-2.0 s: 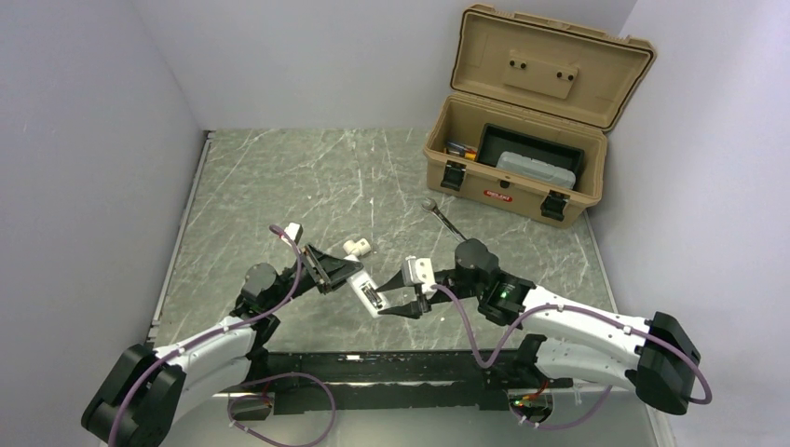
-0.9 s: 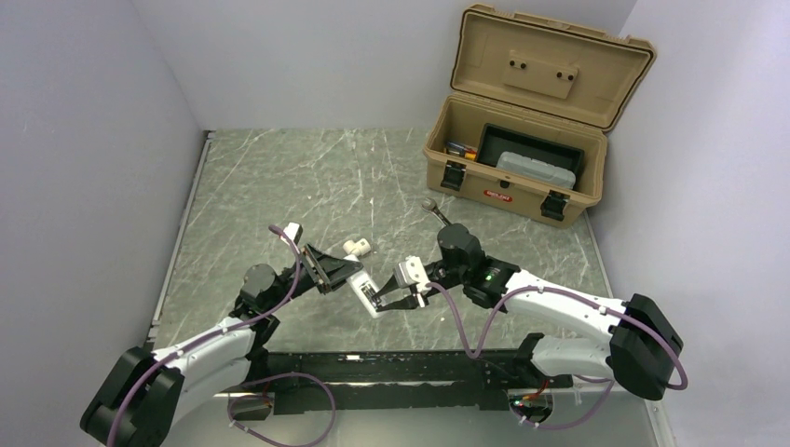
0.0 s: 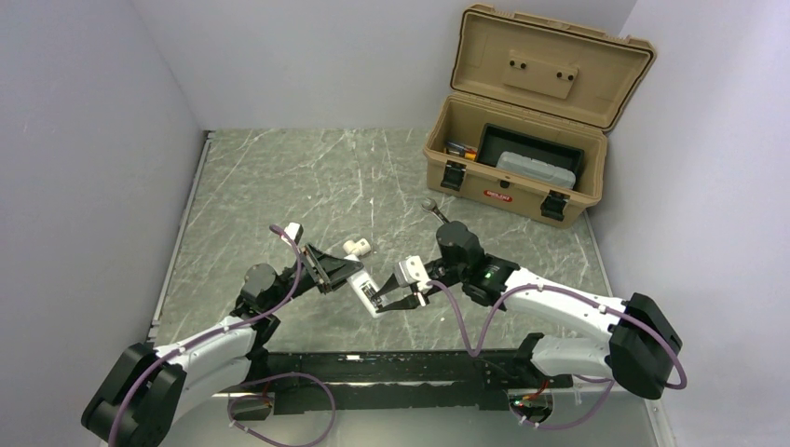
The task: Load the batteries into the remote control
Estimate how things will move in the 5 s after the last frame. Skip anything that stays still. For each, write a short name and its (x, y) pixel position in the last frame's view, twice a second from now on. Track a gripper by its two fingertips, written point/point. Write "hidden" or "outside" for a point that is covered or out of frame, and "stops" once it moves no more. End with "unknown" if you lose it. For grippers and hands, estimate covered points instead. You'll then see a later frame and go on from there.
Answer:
robot's right gripper: (376, 311)/(371, 300) (375, 312)/(370, 302) (375, 308)/(371, 300) (374, 309)/(370, 302) (372, 309)/(369, 303) (370, 307)/(367, 302) (368, 305)/(367, 302) (370, 302)/(366, 296) (372, 289)/(369, 269) (403, 239)/(416, 233) (418, 271)/(434, 272)

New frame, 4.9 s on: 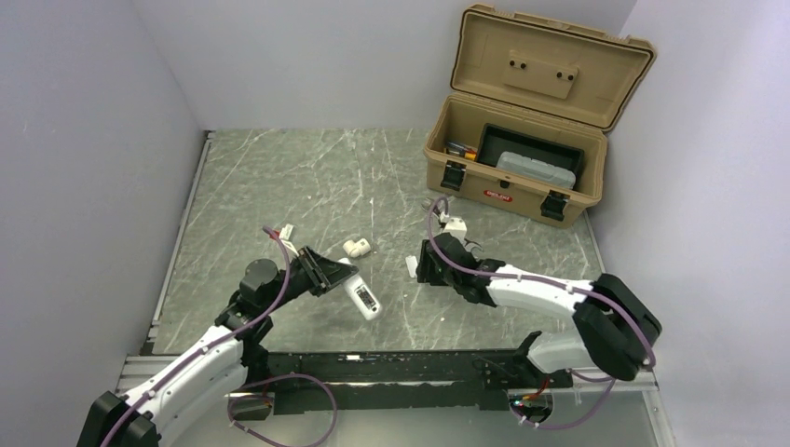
robot's right gripper: (418, 269)/(433, 270) (413, 264)/(426, 266) (411, 263)/(421, 263) (411, 268)/(417, 267) (414, 269)/(414, 269) (424, 276)/(428, 275) (418, 284)/(428, 281) (416, 281)/(429, 278) (415, 280)/(424, 277) (408, 281)/(413, 279) (416, 277)/(421, 275)

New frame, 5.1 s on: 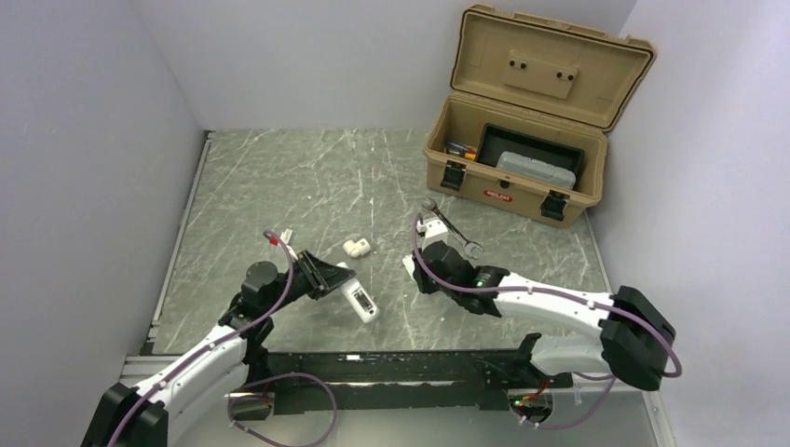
white remote control: (357, 295) (357, 295) (357, 284) (349, 290) (342, 296) stops
white battery cover: (411, 267) (406, 275) (396, 274) hidden hidden hidden hidden hidden hidden hidden (470, 273)
robot's left gripper: (351, 273)/(353, 271) (351, 273)/(353, 271) (350, 264)/(353, 261) (344, 268)/(348, 265) (333, 277)/(337, 275) stops
robot's right gripper: (415, 274)/(420, 272) (412, 283)/(416, 279) (404, 282)/(409, 278) (426, 278)/(431, 275) (449, 272)/(452, 269) (455, 277)/(457, 273) (449, 279)/(452, 276) (443, 284)/(446, 280) (428, 279)/(435, 275) (473, 261)/(482, 263) (488, 262)/(489, 262)

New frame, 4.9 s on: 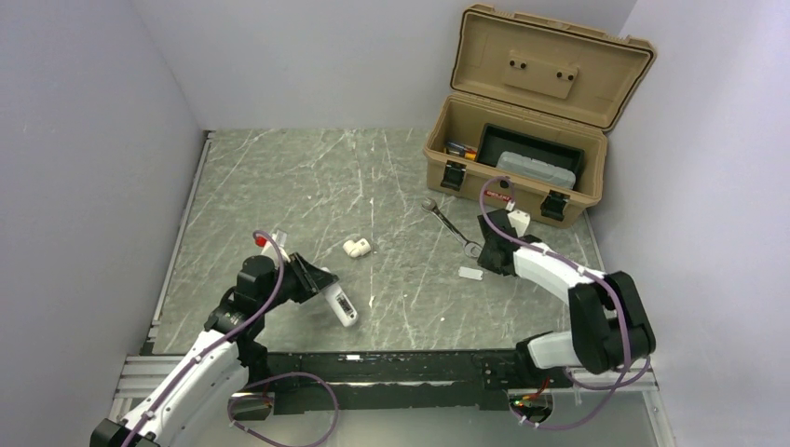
white remote control: (338, 300) (339, 300) (341, 299) (344, 297) (361, 294) (378, 290) stops
white battery cover: (470, 273) (468, 275) (457, 283) (439, 278) (419, 294) (400, 309) stops
robot's left gripper: (331, 279)/(336, 277) (332, 279)/(336, 276) (333, 277)/(338, 275) (334, 277)/(338, 275) (342, 258)/(346, 257) (374, 266)/(378, 266) stops
robot's right gripper: (489, 263)/(491, 264) (481, 268)/(481, 268) (461, 280)/(462, 280) (431, 268)/(433, 268) (399, 298)/(400, 298) (421, 293)/(424, 294) (426, 296)/(429, 297) (426, 296)/(429, 297) (425, 297)/(430, 298) (411, 309)/(417, 308) (402, 308)/(408, 308)

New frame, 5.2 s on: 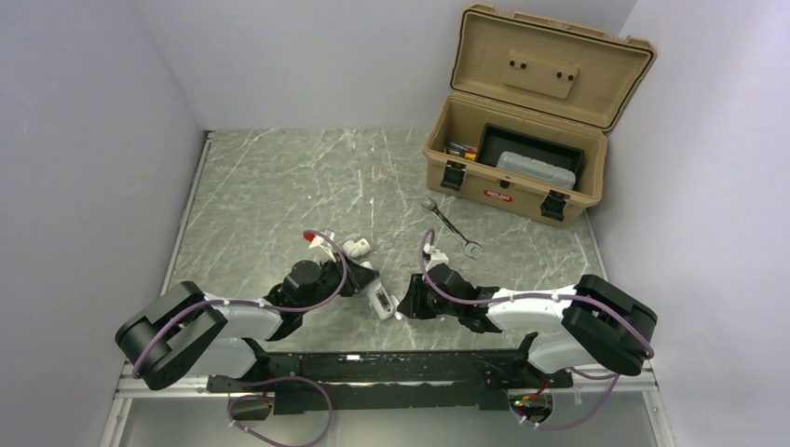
white remote control: (378, 294) (371, 289) (363, 284) (357, 292) (350, 300) (347, 305) (347, 305) (347, 306) (348, 305) (355, 301) (358, 295)
white battery cover: (397, 309) (406, 294) (416, 277) hidden hidden hidden hidden hidden hidden (436, 299) hidden
robot's left gripper: (373, 272)/(378, 272) (372, 273)/(377, 273) (357, 261)/(361, 261) (340, 281)/(344, 280) (339, 283)/(343, 282) (339, 284)/(344, 283) (340, 283)/(344, 282) (340, 284)/(345, 282) (341, 283)/(346, 281) (351, 279)/(355, 278) (352, 274)/(355, 272)
robot's right gripper: (398, 308)/(403, 307) (400, 309)/(401, 309) (421, 278)/(421, 278) (445, 289)/(445, 289) (431, 298)/(439, 293) (430, 293)/(450, 290) (434, 295)/(453, 293) (432, 295)/(445, 293) (435, 296)/(444, 295) (430, 288)/(439, 287) (431, 302)/(446, 299)

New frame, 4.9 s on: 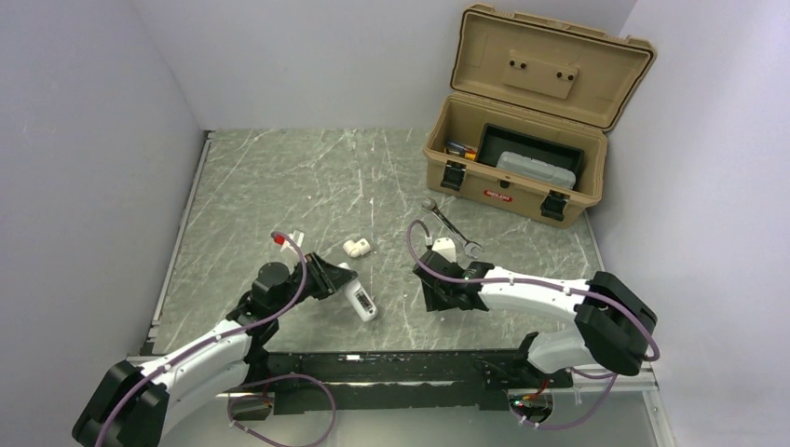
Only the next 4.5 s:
white battery cover: hidden hidden hidden (391, 288) (377, 288) (369, 288) stops
robot's right gripper: (431, 301)/(446, 298) (431, 302)/(443, 299) (431, 301)/(440, 299) (412, 297)/(421, 293) (379, 297)/(387, 292) (376, 299)/(383, 293) stops

